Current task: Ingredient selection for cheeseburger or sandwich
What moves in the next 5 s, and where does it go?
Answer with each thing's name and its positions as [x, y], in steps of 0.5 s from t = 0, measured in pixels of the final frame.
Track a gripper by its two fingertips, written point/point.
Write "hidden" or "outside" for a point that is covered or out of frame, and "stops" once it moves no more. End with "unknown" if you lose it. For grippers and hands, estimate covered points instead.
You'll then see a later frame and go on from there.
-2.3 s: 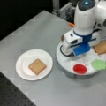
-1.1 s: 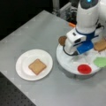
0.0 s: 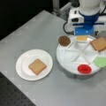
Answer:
gripper: [79, 35]/[95, 34] [70, 29]/[84, 29] [63, 27]/[75, 27] [57, 30]/[69, 30] [51, 27]/[61, 27] [54, 32]/[61, 30] [55, 34]/[62, 32] [57, 36]/[64, 33] [58, 38]/[64, 35] [59, 40]/[65, 37] [59, 40]/[66, 37]

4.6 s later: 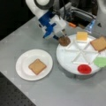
brown burger patty: [64, 41] [64, 41] [64, 41] [65, 40] [65, 39] [60, 38] [52, 38] [44, 37] [35, 46] [29, 54] [28, 59]
gripper: [59, 40]/[65, 37] [59, 40]/[66, 37] [60, 41]/[66, 38] [63, 40]/[65, 39] [64, 39]/[64, 39] [61, 34]/[61, 33] [56, 31]/[56, 30] [43, 35]/[43, 35] [34, 46]/[34, 46] [27, 55]/[27, 55] [26, 60]/[27, 60]

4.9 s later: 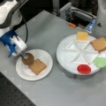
brown burger patty: [28, 59] [27, 61] [26, 62] [25, 63] [26, 63] [27, 62] [29, 62] [30, 62] [31, 63] [32, 63] [33, 62]
gripper: [26, 59]/[27, 59] [26, 61]/[26, 61] [24, 63]/[24, 63] [24, 63]/[24, 63] [24, 63]/[24, 63] [26, 62]/[26, 62] [28, 62]/[28, 62] [29, 63]/[29, 63] [29, 63]/[29, 63] [32, 61]/[32, 61] [32, 62]/[32, 62]

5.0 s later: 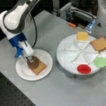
brown burger patty: [33, 62] [37, 69] [38, 71] stops
gripper: [32, 62]/[32, 62] [31, 63]/[32, 63] [30, 62]/[33, 63] [29, 59]/[33, 60] [30, 53]/[36, 55] [38, 48]/[44, 53] [52, 40]/[61, 46] [57, 40]/[66, 47] [57, 40]/[66, 47] [60, 41]/[70, 47] [63, 41]/[74, 48]

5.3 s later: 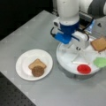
gripper: [66, 42]/[78, 49] [72, 43]/[84, 49] [73, 43]/[85, 49] [74, 43]/[86, 49] [74, 43]/[85, 50] [73, 47]/[85, 54] [72, 46]/[84, 53] [74, 44]/[87, 50] [75, 44]/[87, 51] [74, 46]/[87, 52] [74, 47]/[86, 54]

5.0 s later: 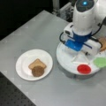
red tomato slice: [84, 69] [84, 69] [85, 69] [90, 68] [94, 66] [97, 65] [99, 63] [100, 62] [101, 61] stops
green lettuce leaf: [101, 62] [101, 62] [101, 61] [102, 58] [103, 54] [103, 52] [102, 50] [102, 48] [101, 46] stops
yellow cheese slice: hidden hidden hidden hidden hidden hidden hidden [66, 39] [65, 40] stops
bread slice: [100, 44] [100, 44] [99, 43] [96, 40] [93, 38] [90, 37] hidden hidden hidden hidden hidden
gripper: [74, 47]/[86, 54] [74, 48]/[86, 55] [73, 49]/[86, 54] [72, 50]/[87, 53] [72, 52]/[87, 52] [72, 53]/[87, 52] [73, 54]/[87, 51] [73, 55]/[86, 50] [73, 55]/[86, 50] [74, 56]/[86, 50] [74, 55]/[86, 49]

